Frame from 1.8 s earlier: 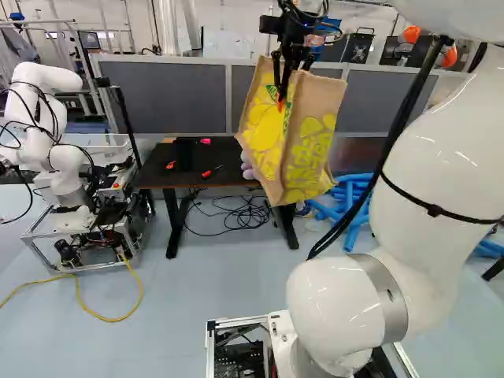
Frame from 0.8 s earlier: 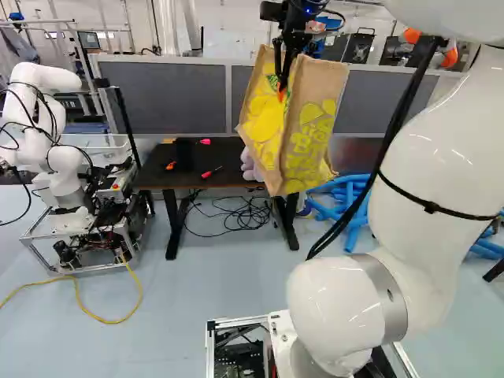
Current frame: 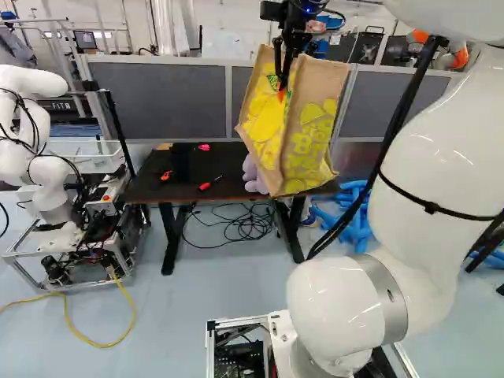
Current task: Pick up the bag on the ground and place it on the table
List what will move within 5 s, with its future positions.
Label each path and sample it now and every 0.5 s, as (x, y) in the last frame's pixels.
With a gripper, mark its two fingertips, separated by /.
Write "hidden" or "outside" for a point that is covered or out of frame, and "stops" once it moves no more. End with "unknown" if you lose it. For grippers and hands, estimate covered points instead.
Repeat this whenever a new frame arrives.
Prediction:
burlap tote bag with lemon print: (291, 120) (291, 120) (291, 120) (290, 120) (289, 120) (285, 121) (280, 119) (275, 114) (275, 110) (276, 107) (278, 106)

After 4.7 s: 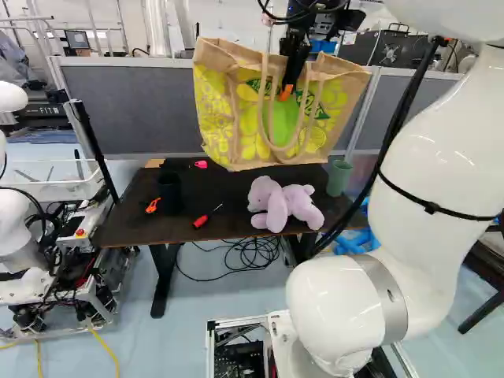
burlap tote bag with lemon print: (276, 106) (280, 106) (281, 107) (280, 106) (278, 104) (276, 101) (274, 99) (270, 103) (267, 109) (265, 117) (263, 125)
robot's right gripper: (281, 101)/(282, 102) (282, 103)/(282, 103) (283, 104)/(283, 104) (281, 102)/(281, 102) (279, 99)/(279, 99) (277, 96)/(277, 96) (276, 94)/(276, 95) (275, 98)/(275, 98) (273, 105)/(273, 105) (271, 113)/(271, 113) (270, 120)/(270, 120)

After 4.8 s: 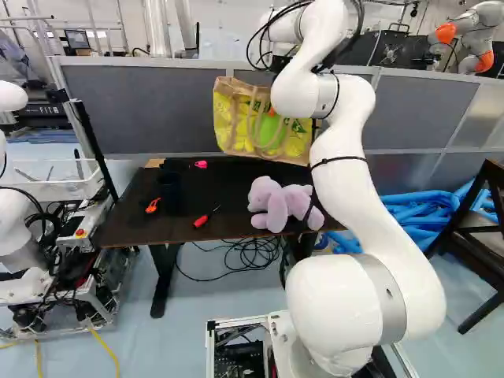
burlap tote bag with lemon print: (264, 121) (263, 130) (261, 137) (261, 141) (260, 143) (258, 147) (256, 151) stops
robot's right gripper: (270, 117)/(270, 117) (269, 125)/(269, 125) (268, 131)/(268, 131) (266, 137)/(266, 137) (266, 140)/(266, 140) (266, 135)/(267, 142) (267, 130)/(268, 138) (271, 127)/(273, 132) (275, 122)/(279, 126) (277, 116)/(282, 120) (278, 115)/(282, 120)

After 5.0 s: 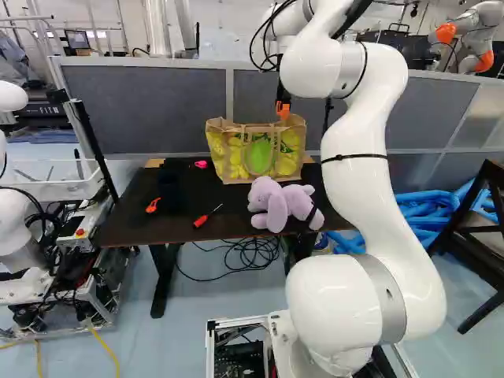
burlap tote bag with lemon print: (256, 151) (255, 147) (254, 143) (253, 138) (251, 132) (249, 126) stops
robot's right gripper: (278, 115)/(282, 120) (278, 115)/(282, 120) (278, 115)/(282, 120) (278, 115)/(282, 120) (278, 115)/(282, 120) (278, 115)/(282, 120) (278, 115)/(282, 120) (277, 116)/(282, 121) (275, 117)/(282, 125) (272, 119)/(282, 130) (269, 122)/(282, 136)

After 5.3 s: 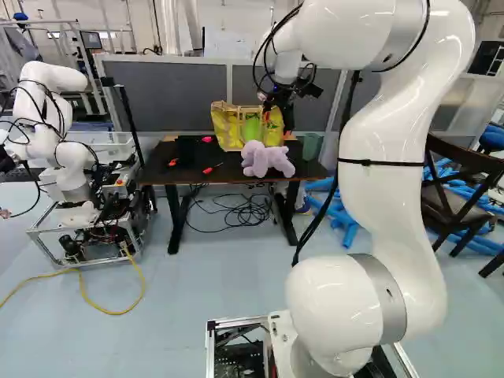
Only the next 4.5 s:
robot's right gripper: (266, 124)/(282, 141) (263, 129)/(283, 148) (260, 136)/(284, 153) (259, 144)/(286, 158) (259, 153)/(289, 161) (259, 160)/(291, 164) (260, 166)/(294, 167) stops

